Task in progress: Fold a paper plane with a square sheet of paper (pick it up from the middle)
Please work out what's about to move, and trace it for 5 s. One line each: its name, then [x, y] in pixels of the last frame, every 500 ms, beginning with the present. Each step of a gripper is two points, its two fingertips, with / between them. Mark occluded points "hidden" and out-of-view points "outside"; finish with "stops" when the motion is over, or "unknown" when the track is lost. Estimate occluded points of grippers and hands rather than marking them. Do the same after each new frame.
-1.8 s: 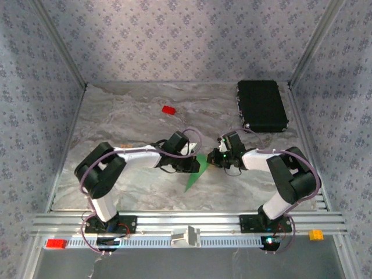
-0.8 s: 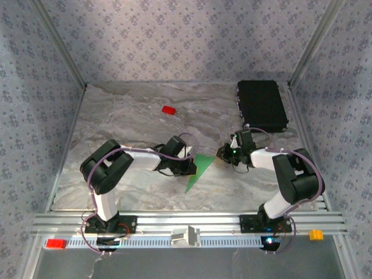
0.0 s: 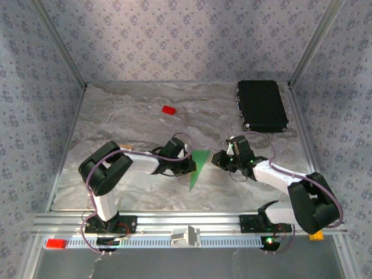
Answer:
robot's left gripper: [196, 169]/[196, 169] [190, 164]/[193, 163] [188, 170]/[191, 170] [188, 173]/[190, 172] [189, 173]/[191, 173] [189, 173]/[191, 172] [190, 173]/[192, 172] [191, 174]/[193, 174] [192, 174]/[195, 174] stops
robot's right gripper: [212, 160]/[214, 161] [211, 163]/[213, 164] [209, 165]/[211, 166] [207, 168]/[209, 169] [205, 170]/[208, 171] [204, 170]/[206, 171] stops

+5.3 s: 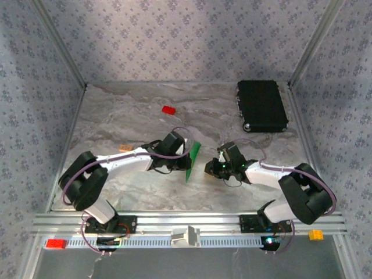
green folded paper plane: [192, 159] [182, 159] stops
robot's left gripper: [189, 166]/[190, 166] [178, 165]/[179, 165] [177, 168]/[178, 168] [176, 169]/[178, 169] [175, 170]/[178, 170] [176, 171]/[178, 171] [176, 171]/[180, 171] [177, 170]/[182, 171] stops
robot's right gripper: [205, 170]/[207, 171] [205, 171]/[207, 171] [205, 168]/[207, 169] [205, 168]/[207, 169] [205, 168]/[207, 169] [205, 168]/[207, 169] [205, 168]/[207, 169] [207, 167]/[209, 168] [211, 166]/[214, 167] stops

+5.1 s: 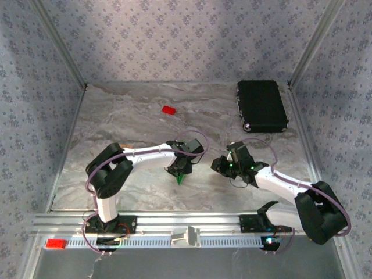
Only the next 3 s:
robot's left gripper: [176, 169]/[184, 169] [175, 161]/[184, 161] [127, 147]/[149, 143] [93, 145]/[114, 138] [96, 137]/[116, 132] [100, 137]/[120, 133] [104, 135]/[124, 132]
robot's right gripper: [212, 166]/[215, 167] [217, 161]/[220, 163] [234, 139]/[250, 144] [254, 139]/[275, 143] [246, 138]/[266, 138] [253, 132]/[273, 134] [253, 132]/[273, 134]

